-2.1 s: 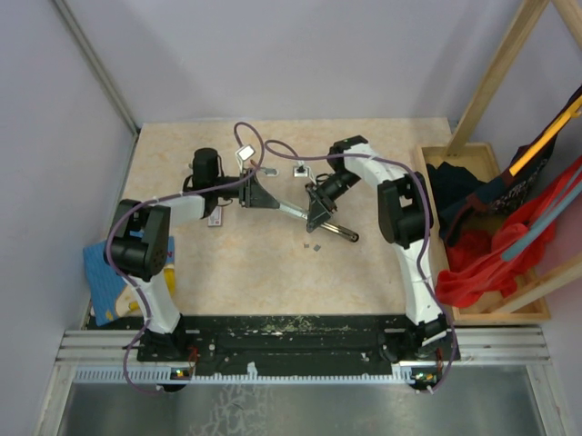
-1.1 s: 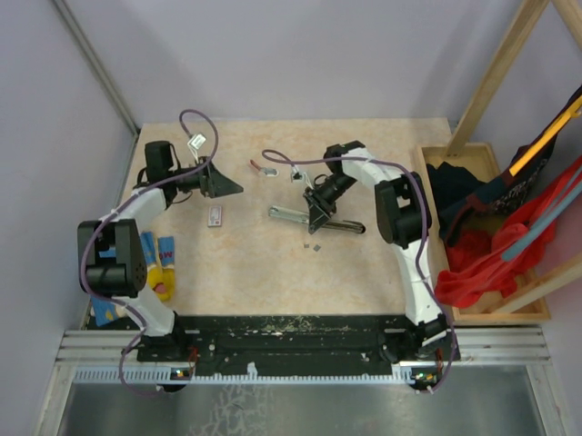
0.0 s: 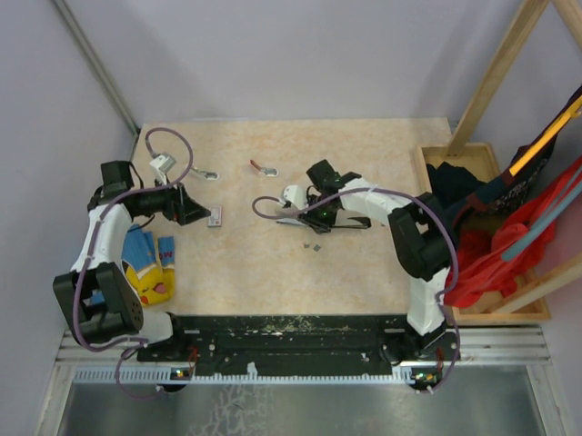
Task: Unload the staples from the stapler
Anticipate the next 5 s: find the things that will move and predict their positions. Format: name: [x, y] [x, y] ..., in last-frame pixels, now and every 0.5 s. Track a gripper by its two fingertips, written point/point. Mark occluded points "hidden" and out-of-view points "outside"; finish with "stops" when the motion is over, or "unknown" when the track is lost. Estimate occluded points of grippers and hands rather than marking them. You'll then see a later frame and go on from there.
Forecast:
black and silver stapler: [323, 221] [319, 223] [315, 220] [313, 216] [313, 215] [306, 224] [306, 230] [307, 230] [307, 228] [308, 226] [306, 217]
robot's left gripper: [196, 202]/[210, 211] [195, 205]/[209, 215] [195, 206]/[209, 216] [196, 206]/[209, 216] [203, 204]/[214, 217] [237, 198]/[242, 217] [250, 206]/[252, 218] [257, 215]/[258, 221] [263, 218]/[263, 219] [266, 217]/[266, 217] [269, 207]/[269, 207]
robot's right gripper: [318, 231]/[319, 223] [316, 226]/[317, 217] [315, 218]/[316, 209] [308, 218]/[310, 209] [306, 227]/[308, 219] [300, 237]/[300, 231] [301, 243]/[300, 237] [301, 243]/[300, 237] [302, 241]/[301, 235] [304, 240]/[304, 235] [304, 230]/[304, 225]

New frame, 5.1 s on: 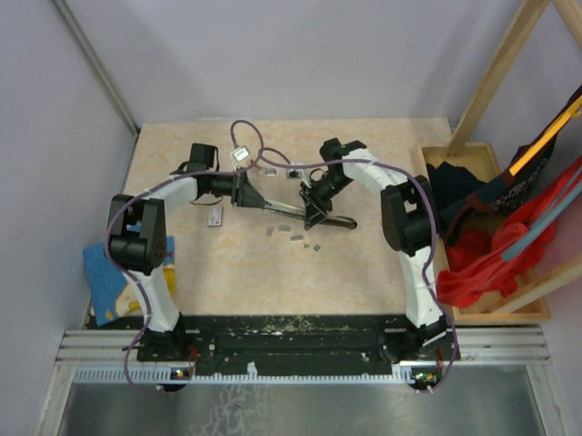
robot's right gripper: [304, 228]/[304, 223] [304, 226]/[304, 221] [303, 223]/[304, 218] [301, 221]/[303, 213] [303, 216]/[305, 204] [302, 207]/[304, 191] [301, 214]/[302, 197] [300, 221]/[301, 206] [295, 219]/[297, 207] stops

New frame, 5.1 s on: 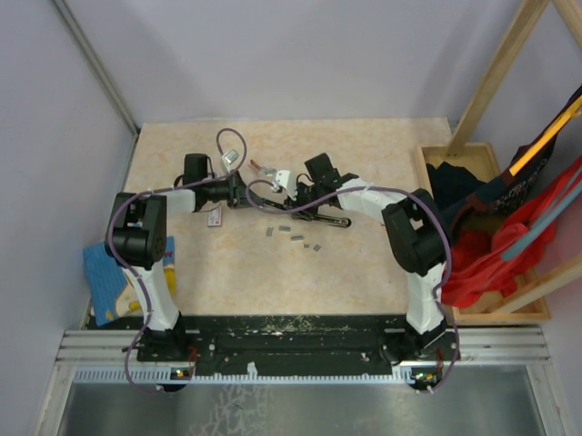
black and silver stapler: [302, 212] [302, 212] [305, 213] [310, 212] [322, 202] [339, 189] [358, 178] [365, 173] [366, 173] [366, 173] hidden
robot's left gripper: [265, 203]/[265, 203] [265, 203]/[265, 203] [259, 203]/[261, 200] [244, 192]/[247, 189] [221, 185]/[225, 184] [203, 191]/[208, 192] [192, 199]/[196, 202] stops
robot's right gripper: [292, 217]/[294, 209] [292, 216]/[293, 210] [292, 216]/[292, 210] [298, 215]/[299, 210] [311, 202]/[312, 197] [328, 190]/[329, 184] [353, 179]/[353, 173] [356, 176]/[356, 170] [354, 181]/[355, 169] [339, 170]/[353, 149] [325, 180]/[347, 175]

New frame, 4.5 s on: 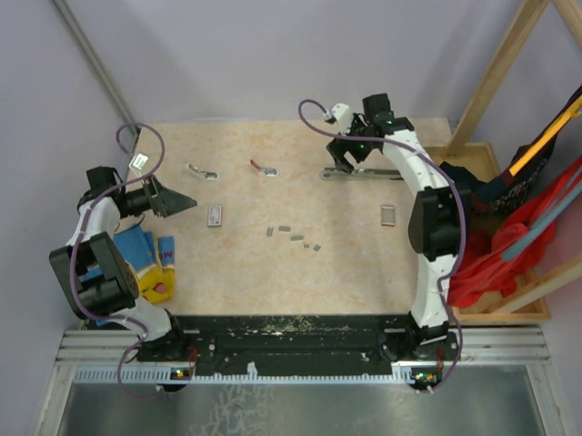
small red-edged staple box tray: [388, 215] [388, 215] [388, 215] [388, 215] [388, 215] [388, 215] [388, 215] [388, 215] [386, 215] [378, 214] [355, 209]
robot's right gripper: [338, 169]/[353, 148] [325, 181]/[347, 176] [313, 191]/[335, 190] [307, 192]/[329, 191] [336, 191]/[356, 190] [355, 199]/[382, 192] [368, 203]/[396, 199] [373, 214]/[399, 212] [377, 215]/[395, 214] [367, 211]/[380, 209] [343, 211]/[352, 204]

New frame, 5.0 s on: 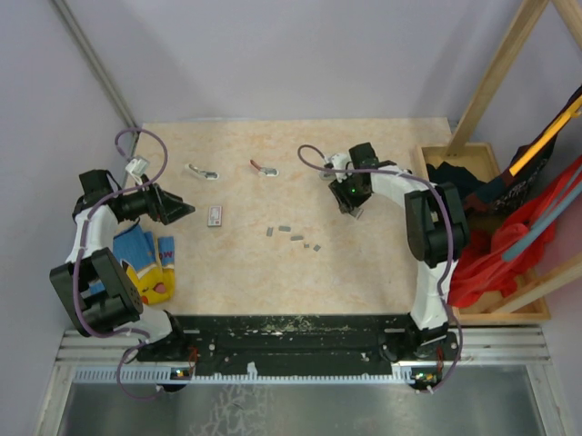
small red-edged staple box tray: [353, 209] [336, 210] [333, 214] [332, 215] hidden hidden [332, 215] stops
robot's right gripper: [342, 212]/[351, 204] [329, 217]/[332, 206] [323, 222]/[327, 206] [297, 205]/[305, 187] [302, 217]/[314, 200] [335, 226]/[352, 210] [339, 226]/[357, 210] [341, 219]/[359, 203] [338, 219]/[356, 203] [336, 220]/[355, 204] [332, 220]/[351, 203]

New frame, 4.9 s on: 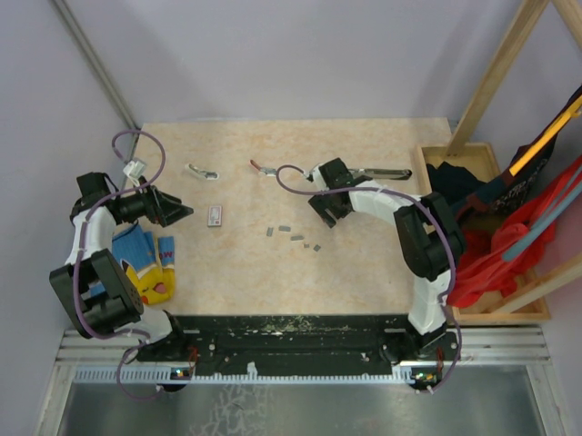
robot's right gripper: [332, 221]/[351, 203] [332, 220]/[352, 202] [307, 200]/[330, 181] [266, 227]/[283, 201] [268, 236]/[282, 210] [269, 236]/[283, 210] [270, 233]/[284, 206] [275, 228]/[289, 203] [273, 228]/[284, 206] [271, 224]/[281, 209] [272, 225]/[279, 215]

